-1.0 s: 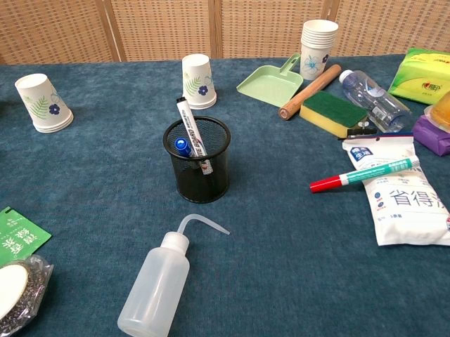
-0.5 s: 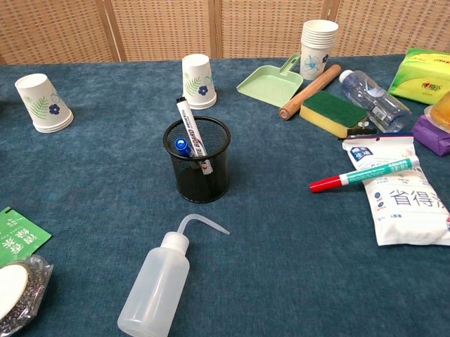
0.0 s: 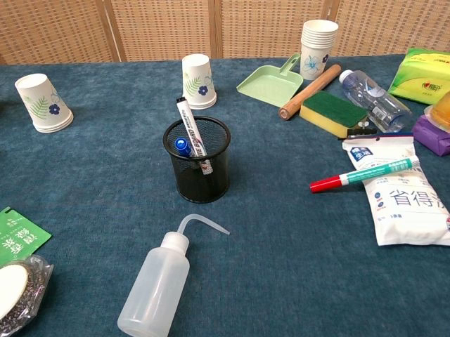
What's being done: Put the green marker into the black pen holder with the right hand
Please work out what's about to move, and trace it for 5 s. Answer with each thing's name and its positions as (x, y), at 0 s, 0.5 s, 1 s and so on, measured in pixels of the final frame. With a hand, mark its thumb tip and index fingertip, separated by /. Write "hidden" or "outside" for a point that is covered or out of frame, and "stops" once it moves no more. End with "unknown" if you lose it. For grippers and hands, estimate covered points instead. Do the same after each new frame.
green marker with red cap: (365, 175) (365, 175) (365, 175) (365, 175) (365, 174) (367, 164) (364, 134) (312, 97) (227, 93) (208, 95) (219, 102)
right robot hand: outside (409, 164)/(387, 126) (372, 176)/(357, 143) (381, 174)/(370, 147) (392, 177)/(389, 155) (395, 171)/(400, 152) (394, 140)/(400, 120) (346, 100)/(350, 76) (263, 91)/(261, 65) (240, 92)/(237, 68) (250, 94)/(243, 69)

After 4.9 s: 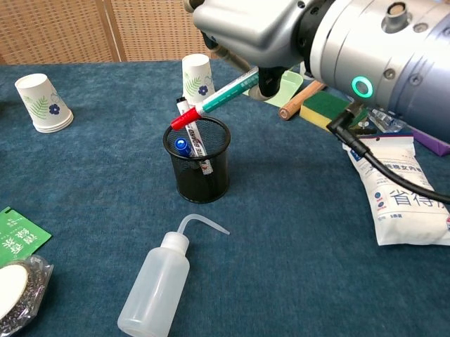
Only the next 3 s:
green marker with red cap: (219, 98) (219, 122) (219, 131) stops
white marker with black cap: (195, 136) (204, 132) (207, 131) stops
marker with blue cap: (187, 154) (198, 153) (202, 153) stops
right robot hand: (250, 93)/(248, 70) (250, 98)/(221, 64) (255, 66)/(210, 24) (362, 14)/(340, 2) (419, 47)/(404, 0) (434, 80)/(414, 11) outside

